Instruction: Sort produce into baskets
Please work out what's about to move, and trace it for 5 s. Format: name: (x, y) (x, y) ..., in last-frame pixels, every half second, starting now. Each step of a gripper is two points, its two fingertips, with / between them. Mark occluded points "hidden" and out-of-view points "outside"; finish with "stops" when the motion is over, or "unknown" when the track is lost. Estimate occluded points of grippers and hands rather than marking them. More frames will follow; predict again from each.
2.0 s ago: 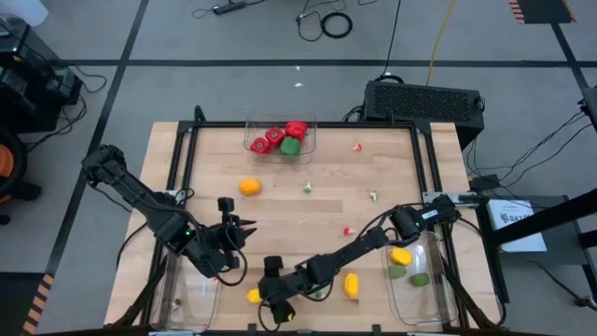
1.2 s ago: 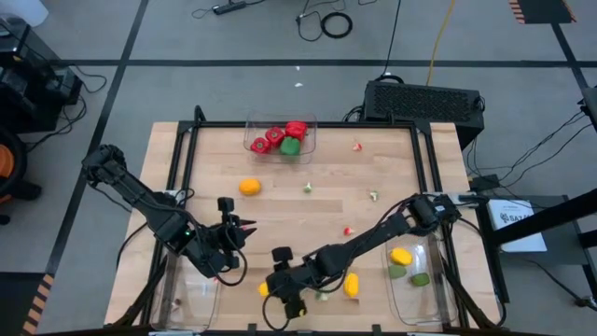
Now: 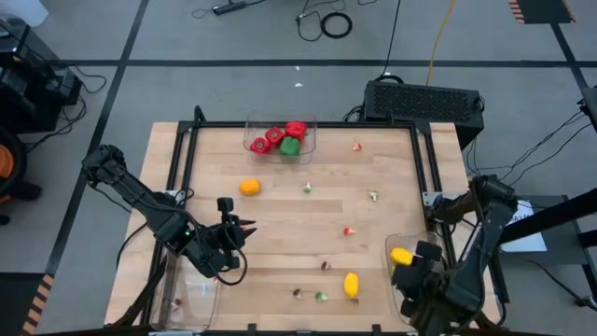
robot's left gripper: (256, 222)/(257, 228) (256, 221)/(257, 227) (257, 221)/(257, 227) (274, 244)/(275, 252) (294, 274)/(291, 288) (297, 286)/(292, 299) (299, 287)/(294, 299) (299, 286)/(294, 298) (299, 287)/(295, 296) (299, 288)/(296, 295) (273, 269)/(271, 277)
robot's right gripper: (407, 280)/(410, 268) (407, 296)/(409, 284) (410, 296)/(414, 279) (372, 267)/(378, 249) (341, 254)/(344, 237) (340, 253)/(342, 237) (336, 244)/(339, 228) stops

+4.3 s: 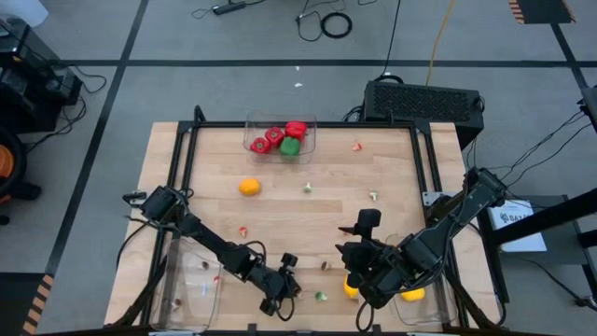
robot's left gripper: (299, 288)/(296, 295) (292, 280)/(289, 287) (235, 269)/(233, 277) (202, 283)/(200, 291) (200, 274)/(200, 281) (201, 273)/(201, 283) (196, 277)/(197, 288) (195, 280)/(195, 292) (202, 268)/(202, 280) (207, 254)/(208, 266) (211, 251)/(212, 264)
robot's right gripper: (336, 244)/(339, 228) (336, 244)/(339, 228) (336, 243)/(339, 228) (332, 242)/(336, 226) (331, 280)/(332, 265) (331, 275)/(333, 257) (328, 274)/(329, 260) (328, 274)/(329, 262) (328, 270)/(328, 264) (328, 268)/(328, 264) (322, 270)/(322, 266)

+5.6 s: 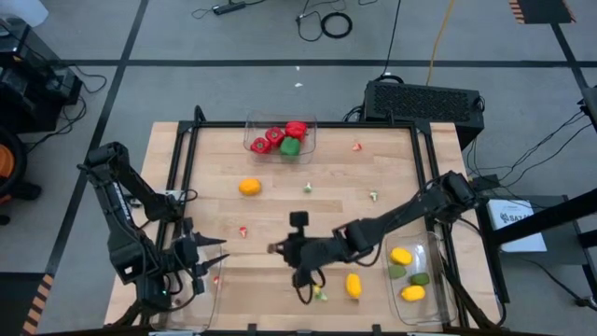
brown mushroom: (271, 248) (257, 240) (251, 249) (252, 256) stops
robot's left gripper: (227, 242)/(229, 256) (229, 234)/(233, 248) (233, 236)/(238, 255) (246, 253)/(248, 274) (248, 242)/(253, 266) (253, 240)/(259, 268) (255, 244)/(259, 269) stops
robot's right gripper: (274, 249)/(274, 246) (257, 241)/(257, 238) (251, 251)/(251, 247) (252, 258)/(251, 254) stops

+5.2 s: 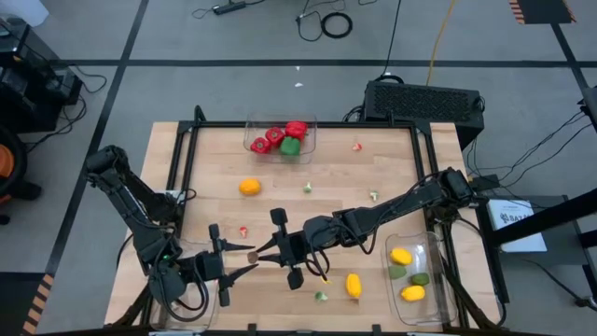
brown mushroom: (253, 258) (253, 257) (248, 261) (239, 269) (207, 279) (199, 278) (204, 274) (208, 271) stops
robot's left gripper: (256, 248)/(259, 265) (256, 250)/(258, 262) (257, 251)/(258, 264) (243, 264)/(244, 276) (212, 276)/(210, 287) (199, 274)/(200, 285) (197, 268)/(199, 284) (198, 272)/(199, 288) (207, 271)/(206, 289) (212, 268)/(210, 286) (213, 266)/(212, 285)
robot's right gripper: (253, 258)/(252, 254) (253, 258)/(252, 254) (257, 265)/(253, 248) (270, 257)/(268, 234) (273, 260)/(270, 238) (251, 243)/(252, 223) (247, 241)/(245, 222) (246, 234)/(245, 219) (244, 235)/(242, 219) (242, 239)/(239, 224) (242, 238)/(240, 225)

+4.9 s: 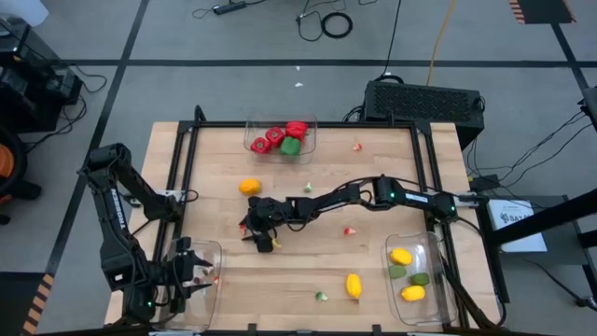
red mushroom: (243, 231) (243, 231) (240, 239) (237, 247) (238, 260) stops
robot's left gripper: (213, 266)/(211, 285) (213, 266)/(212, 285) (215, 260)/(215, 279) (218, 254)/(217, 273) (233, 265)/(230, 279) (241, 258)/(237, 273) (243, 254)/(238, 269) (246, 250)/(241, 263) (246, 252)/(242, 262) stops
robot's right gripper: (242, 238)/(240, 224) (241, 236)/(240, 226) (240, 237)/(238, 228) (236, 254)/(233, 244) (239, 266)/(234, 258) stops

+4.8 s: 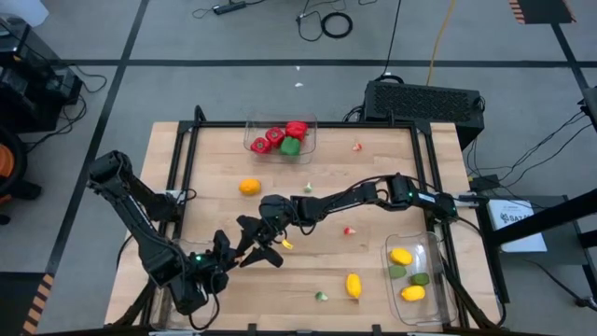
red mushroom: (238, 260) (232, 269) (202, 270) (206, 271) (209, 273) (213, 274) stops
robot's left gripper: (245, 254)/(242, 260) (240, 264)/(237, 270) (206, 278)/(202, 285) (198, 268)/(195, 276) (194, 263)/(194, 278) (215, 252)/(216, 265) (227, 238)/(230, 251) stops
robot's right gripper: (239, 266)/(234, 258) (248, 271)/(235, 255) (258, 271)/(245, 256) (264, 273)/(250, 252) (286, 268)/(275, 243) (321, 263)/(318, 237) (345, 244)/(347, 221) (352, 240)/(355, 218) (351, 237)/(352, 224) (351, 235)/(352, 227) (352, 233)/(352, 229)

